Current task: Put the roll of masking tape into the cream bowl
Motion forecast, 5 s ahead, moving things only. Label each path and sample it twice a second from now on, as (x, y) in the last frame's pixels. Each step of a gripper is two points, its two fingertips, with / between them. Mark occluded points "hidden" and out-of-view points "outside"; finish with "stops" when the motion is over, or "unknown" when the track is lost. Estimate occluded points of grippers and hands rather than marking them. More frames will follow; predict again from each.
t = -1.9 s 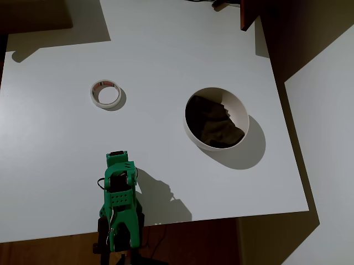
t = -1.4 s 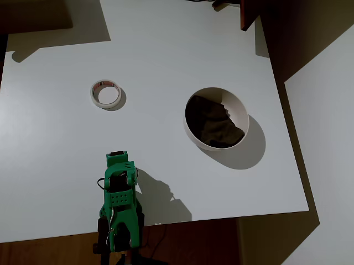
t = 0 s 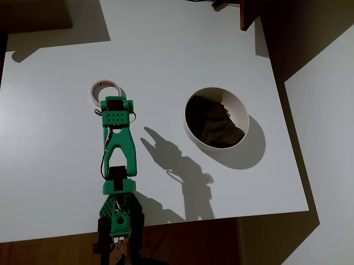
roll of masking tape: (106, 94) (106, 94) (106, 94) (106, 94) (106, 94) (106, 95) (113, 96) (147, 86) (182, 76) (213, 88) (236, 104)
gripper: (118, 115)/(118, 100) (120, 110)/(121, 96) (116, 109)/(116, 96) (114, 111)/(114, 98) (111, 113)/(111, 101) (108, 115)/(107, 111) (106, 109)/(106, 107) (102, 83)/(102, 80) (169, 84)/(170, 82) (210, 103)/(212, 101) (226, 116)/(228, 115)

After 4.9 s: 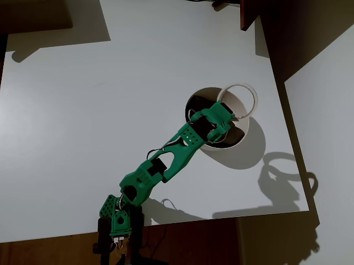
roll of masking tape: (237, 102) (230, 111) (222, 117) (219, 119) stops
gripper: (226, 113)/(228, 112) (220, 121)/(222, 119) (218, 123)/(222, 119) (219, 122)/(223, 118) (219, 120)/(219, 120) (211, 101)/(211, 101) (168, 87)/(168, 87) (124, 89)/(124, 89) (115, 114)/(115, 114) (117, 130)/(117, 130) (118, 145)/(118, 145)

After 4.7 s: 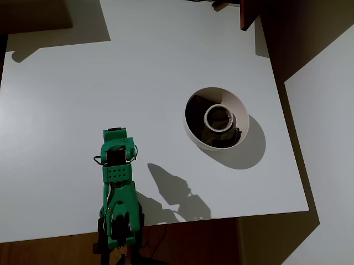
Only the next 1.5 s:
gripper: (117, 136)/(117, 136) (118, 150)/(118, 150) (119, 154)/(119, 154) (120, 154)/(120, 153)

